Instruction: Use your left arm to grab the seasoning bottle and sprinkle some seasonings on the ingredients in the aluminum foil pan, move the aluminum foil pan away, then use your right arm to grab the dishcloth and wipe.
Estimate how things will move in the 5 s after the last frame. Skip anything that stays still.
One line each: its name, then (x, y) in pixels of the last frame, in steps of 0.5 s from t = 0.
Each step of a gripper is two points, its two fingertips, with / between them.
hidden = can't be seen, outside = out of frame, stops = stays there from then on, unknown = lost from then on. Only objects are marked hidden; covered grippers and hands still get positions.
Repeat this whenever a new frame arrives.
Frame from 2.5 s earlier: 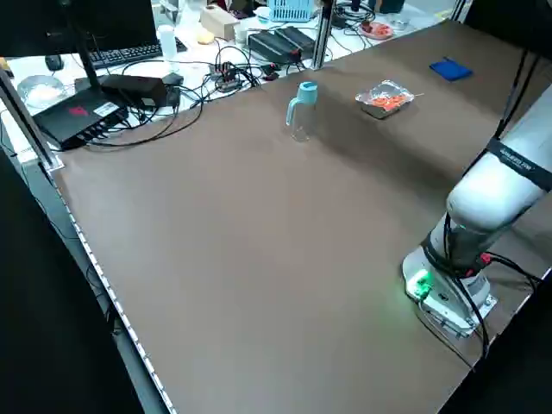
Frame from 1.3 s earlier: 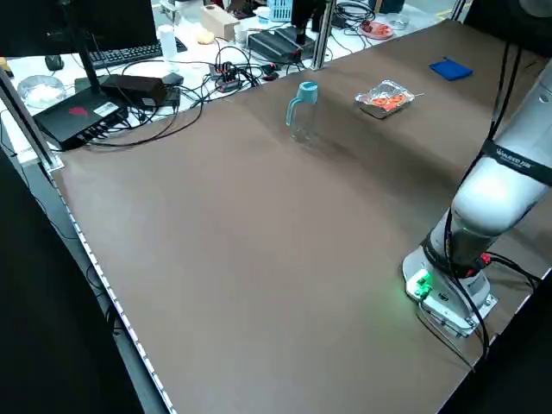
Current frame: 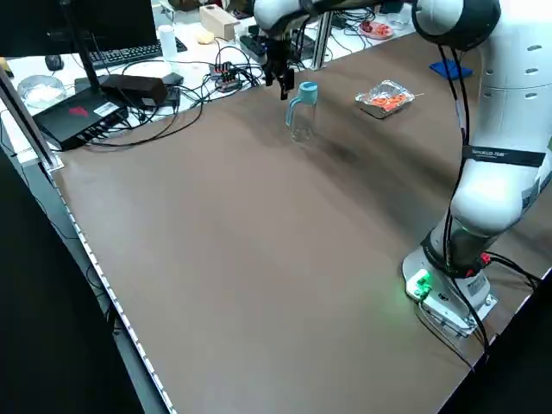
clear seasoning bottle with blue lid: (303, 111) (303, 111) (303, 111) (303, 111) (303, 111) (303, 111) (303, 111) (303, 111) (305, 108) (307, 104) (313, 97)
robot's left gripper: (270, 84)/(284, 97) (275, 105)/(289, 117) (281, 118)/(296, 130) (281, 111)/(296, 123) (285, 111)/(301, 123) (282, 112)/(297, 124) (282, 111)/(298, 123) (284, 111)/(299, 122) (287, 116)/(295, 121) (289, 117)/(293, 120) (295, 104)/(299, 107)

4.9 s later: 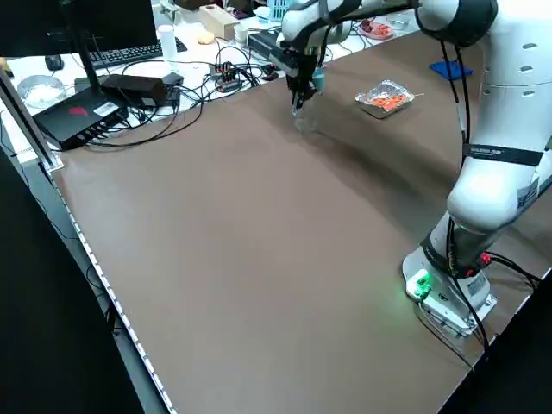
clear seasoning bottle with blue lid: (309, 100) (338, 74) (351, 67) (357, 67) (352, 78) (354, 78) (359, 74) (363, 70) (361, 78) stops
robot's left gripper: (293, 107)/(297, 110) (322, 76)/(326, 79) (346, 69)/(350, 72) (343, 60)/(347, 64) (342, 73)/(346, 76) (351, 76)/(355, 80) (352, 67)/(356, 71) (357, 61)/(360, 65) (353, 67)/(356, 71) (353, 71)/(356, 75) (354, 71)/(356, 75)

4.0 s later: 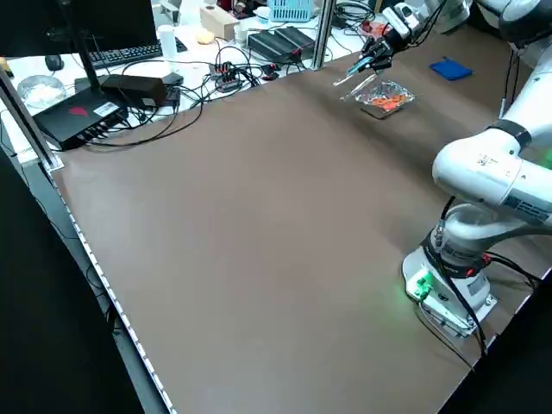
clear seasoning bottle with blue lid: (361, 78) (362, 80) (363, 82) (360, 71) (357, 59) (341, 63) (321, 74) (301, 85) (299, 94) (299, 104) (298, 112)
robot's left gripper: (353, 67)/(356, 71) (353, 71)/(356, 75) (354, 71)/(356, 75) (359, 67)/(362, 71) (350, 54)/(353, 57) (326, 44)/(330, 46) (296, 64)/(300, 67) (283, 91)/(287, 94) (282, 105)/(286, 108) (285, 112)/(288, 116) (283, 115)/(288, 120)

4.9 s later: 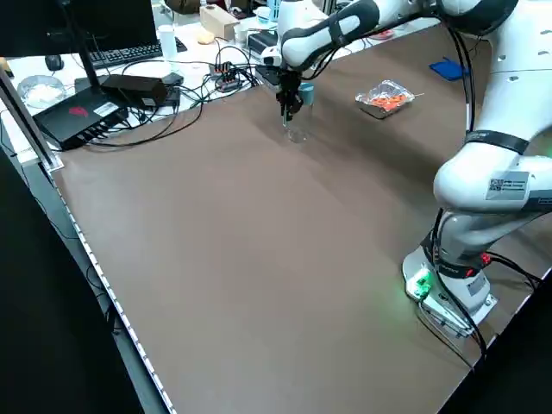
robot's left gripper: (283, 116)/(288, 120) (277, 100)/(290, 114) (275, 65)/(286, 80) (292, 48)/(295, 63) (299, 40)/(298, 54) (309, 31)/(300, 44) (331, 19)/(313, 24) (363, 23)/(341, 31) (369, 64)/(348, 72) (369, 88)/(353, 97) (375, 101)/(363, 112)

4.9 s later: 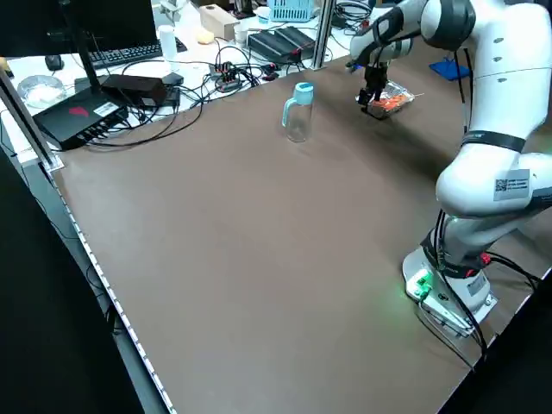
aluminum foil pan with food: (385, 99) (385, 100) (385, 100) (392, 104) (414, 112) (436, 121) (446, 127) stops
blue dishcloth: (451, 69) (451, 69) (451, 69) (451, 69) hidden hidden hidden (447, 70) (433, 77) (423, 82) (414, 87)
robot's left gripper: (374, 100)/(362, 111) (378, 109)/(368, 118) (373, 111)/(370, 114) (371, 112)/(371, 112) (390, 116)/(390, 116) (431, 126)/(431, 126) (438, 138)/(438, 138) (434, 119)/(427, 128) (395, 77)/(384, 86) (364, 59)/(347, 65) (347, 37)/(325, 40)
robot's right gripper: outside outside (474, 27)/(466, 30) (464, 43)/(456, 48) (457, 58)/(451, 61) (455, 63)/(449, 66) (451, 67)/(447, 69) (449, 68)/(448, 68) (437, 73)/(436, 73) (426, 76)/(425, 77) (417, 80)/(416, 81)

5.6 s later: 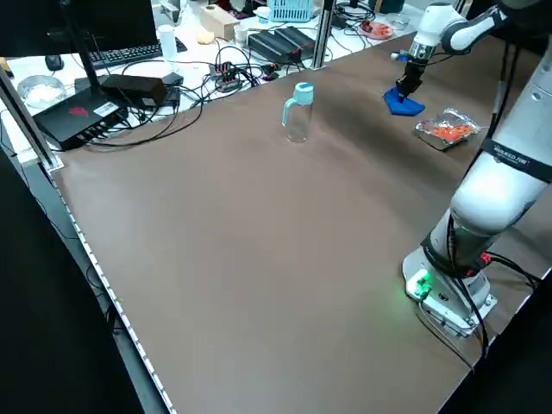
blue dishcloth: (402, 103) (400, 99) (399, 96) (397, 94) (396, 100) (396, 102) (398, 102) (400, 102) (405, 94) (422, 79) (441, 63)
robot's right gripper: (402, 101)/(401, 101) (399, 109)/(398, 109) (396, 102)/(394, 102) (396, 96)/(394, 96) (393, 105)/(392, 105) (398, 95)/(397, 95) (393, 100)/(392, 100) (399, 100)/(398, 100) (406, 90)/(404, 90) (421, 60)/(420, 60) (444, 43)/(443, 43)

